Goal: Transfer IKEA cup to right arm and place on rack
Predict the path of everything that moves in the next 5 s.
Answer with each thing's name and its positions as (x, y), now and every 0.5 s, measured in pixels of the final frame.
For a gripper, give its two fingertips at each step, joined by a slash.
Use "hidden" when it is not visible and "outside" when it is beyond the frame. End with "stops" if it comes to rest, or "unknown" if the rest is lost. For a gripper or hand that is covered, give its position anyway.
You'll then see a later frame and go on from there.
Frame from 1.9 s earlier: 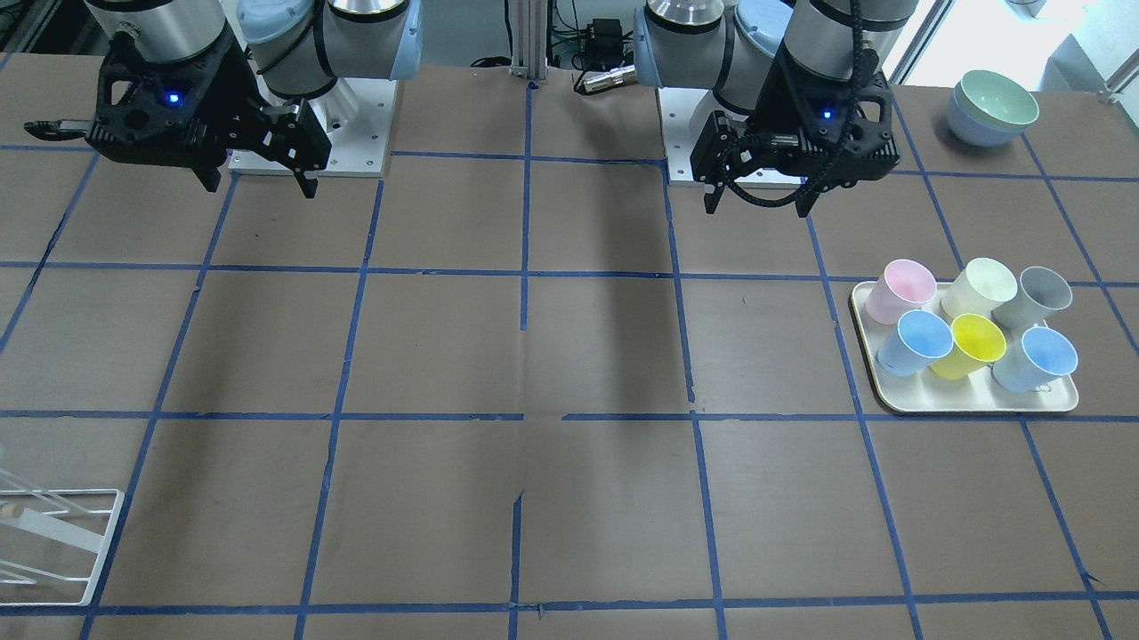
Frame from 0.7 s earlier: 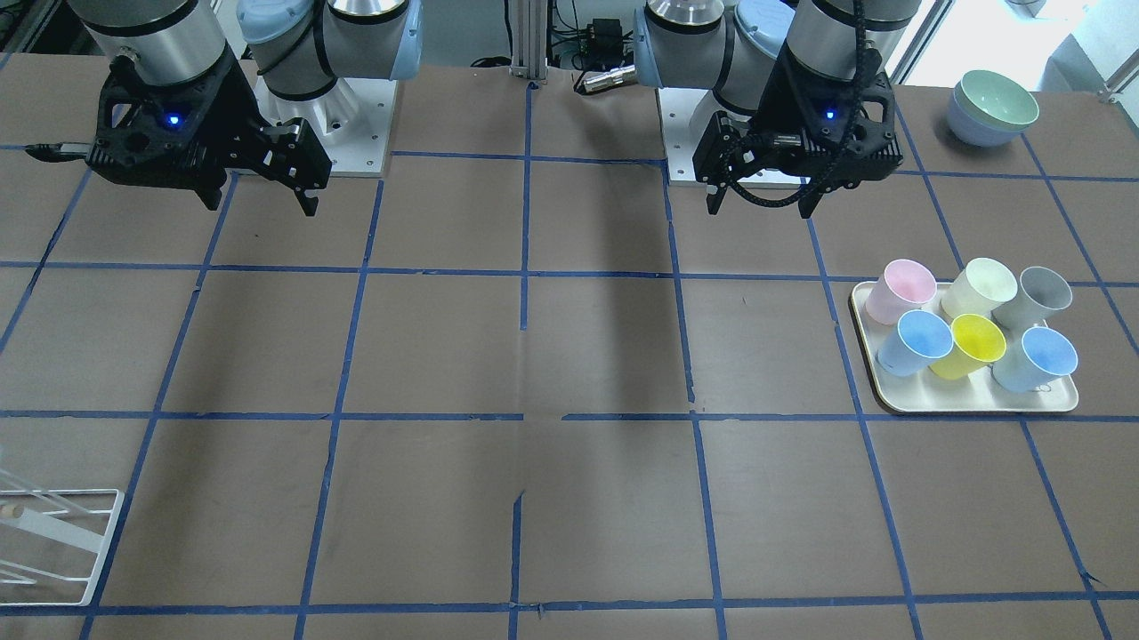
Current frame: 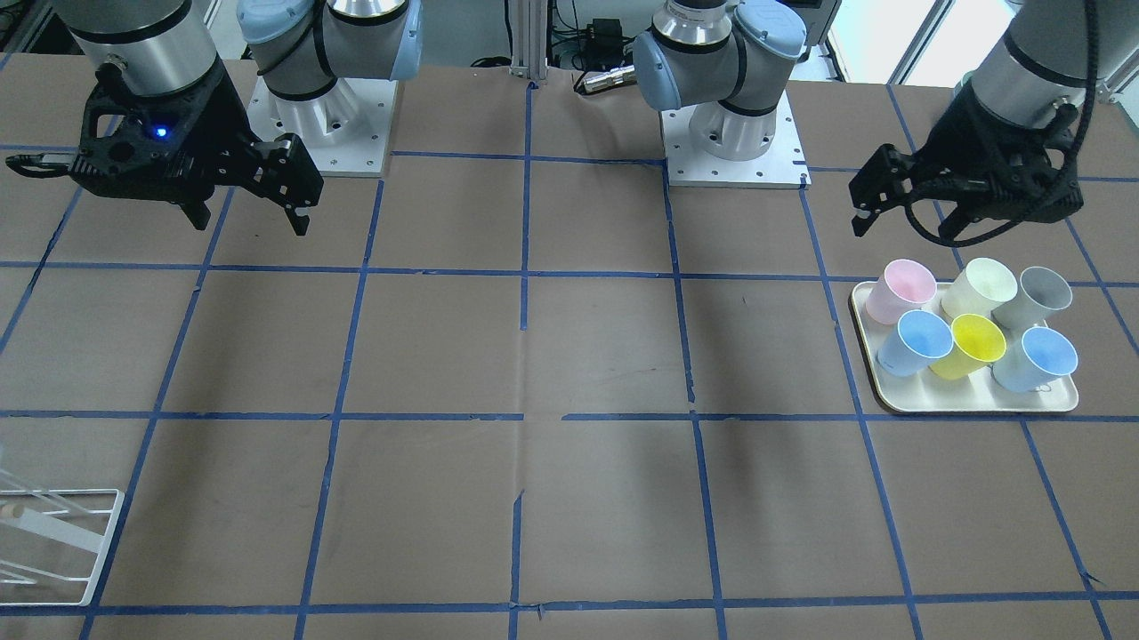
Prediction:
robot's left gripper: (932, 237)/(854, 231) (987, 260)/(917, 250) (970, 281)/(908, 267) (957, 288)/(898, 271) (957, 292)/(900, 276) (955, 290)/(899, 274) (950, 292)/(897, 276) (932, 294)/(900, 284) (926, 297)/(899, 289) (917, 297)/(905, 293) (916, 295)/(914, 295)
robot's right gripper: (305, 229)/(217, 224) (308, 231)/(221, 227) (309, 235)/(222, 231) (307, 236)/(221, 231) (312, 239)/(227, 235) (334, 248)/(251, 248) stops

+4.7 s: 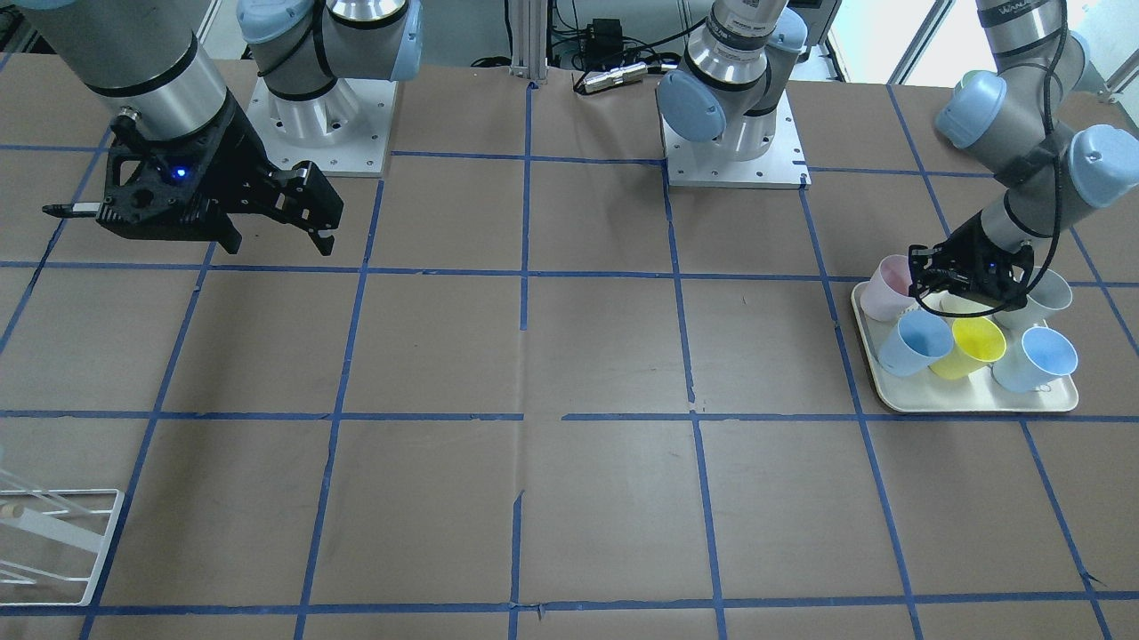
pale pink cup: (890, 288) (885, 274) (879, 260) (874, 246) (758, 228) (670, 197) (603, 158) (536, 118) (497, 95) (487, 93) (486, 100)
robot's left gripper: (916, 296)/(907, 294) (919, 294)/(917, 294) (927, 281)/(925, 281) (888, 252)/(886, 252) (773, 237)/(771, 236) (680, 220)/(679, 219) (594, 178)/(593, 176) (542, 141)/(542, 139) (506, 115)/(505, 113) stops
robot's right gripper: (330, 247)/(248, 247) (333, 245)/(251, 245) (387, 213)/(314, 226) (443, 160)/(389, 198) (463, 124)/(438, 188) (429, 142)/(430, 202) (426, 135)/(442, 189) (429, 107)/(440, 180) (432, 97)/(444, 169) (436, 90)/(450, 153) (440, 73)/(454, 135)

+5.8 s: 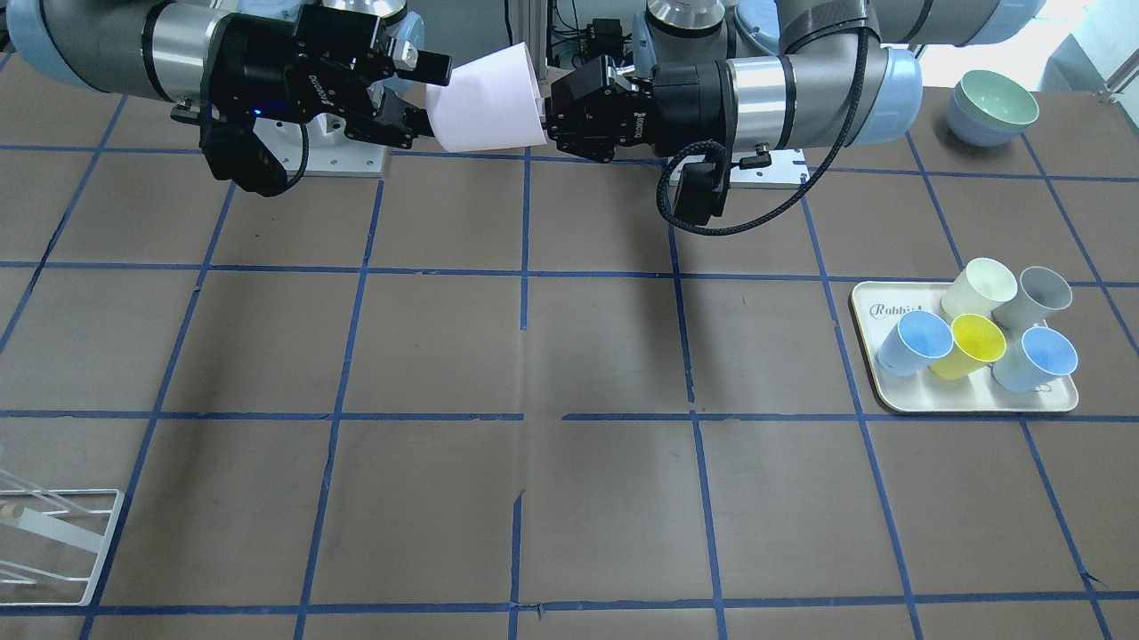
pale pink cup: (486, 100) (488, 98) (488, 96) (471, 96) (421, 109) (326, 142) (231, 174) (156, 226) (90, 287) (24, 349) (0, 389)
robot's left gripper: (501, 122)/(501, 121) (501, 121)/(501, 120) (504, 127)/(500, 114) (522, 138)/(508, 88) (546, 165)/(517, 124) (614, 213)/(564, 193) (735, 251)/(668, 256) (790, 244)/(718, 259) (802, 246)/(723, 252) (808, 251)/(729, 258) (815, 252)/(735, 261)
robot's right gripper: (449, 75)/(461, 127) (458, 83)/(466, 122) (458, 83)/(463, 122) (448, 82)/(451, 121) (412, 74)/(420, 114) (320, 113)/(325, 145) (210, 161)/(185, 177) (110, 203)/(61, 210) (23, 274)/outside outside outside

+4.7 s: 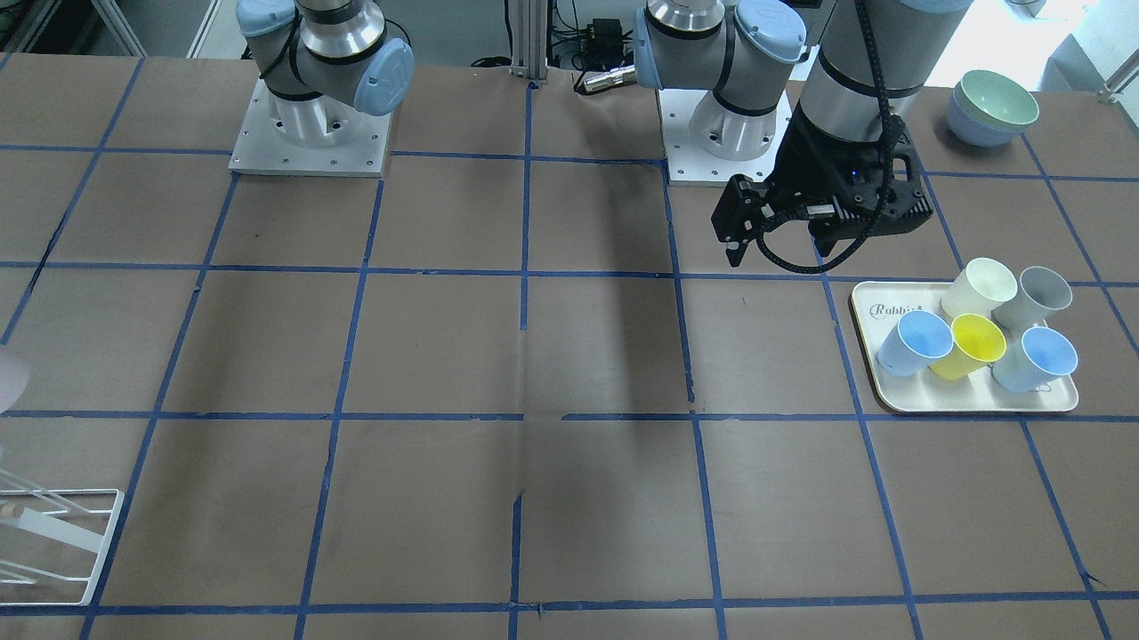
pale pink cup: (0, 372) (0, 399) (0, 422) (5, 436) (11, 448) (16, 459) (24, 463) stops
robot's right gripper: outside outside outside outside outside (15, 442)/outside (29, 448)/outside (36, 451)/outside (40, 449)/outside (60, 411)/outside (141, 275)/(53, 273)

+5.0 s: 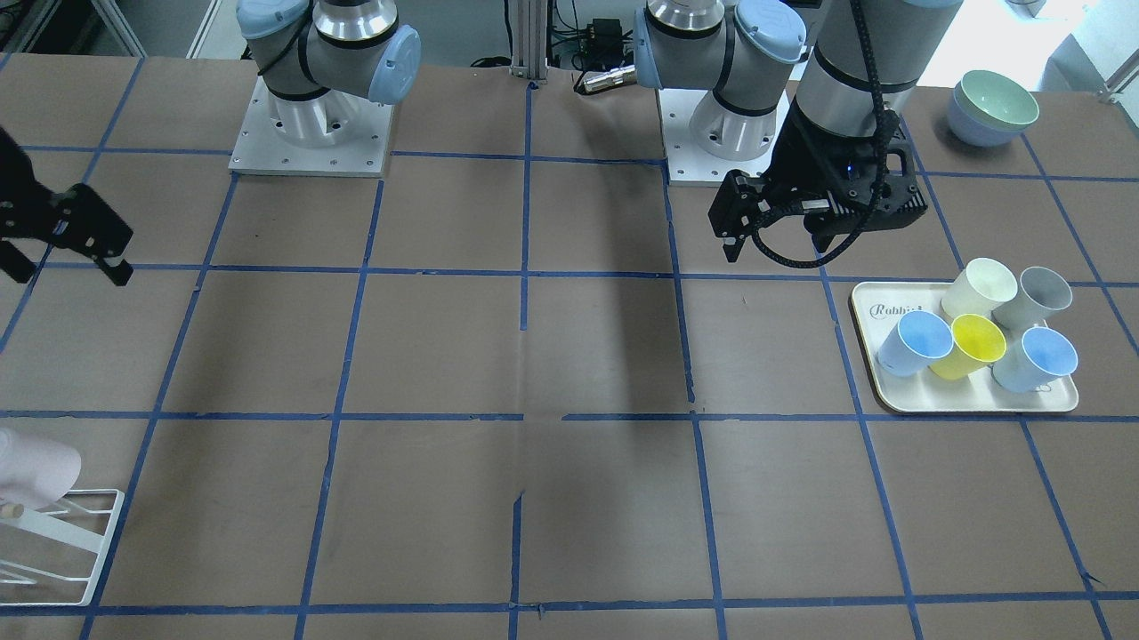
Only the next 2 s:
robot's right gripper: (132, 284)/(45, 282) (259, 217)/(170, 218) (300, 178)/(214, 180) (315, 155)/(233, 156) (317, 155)/(237, 152)

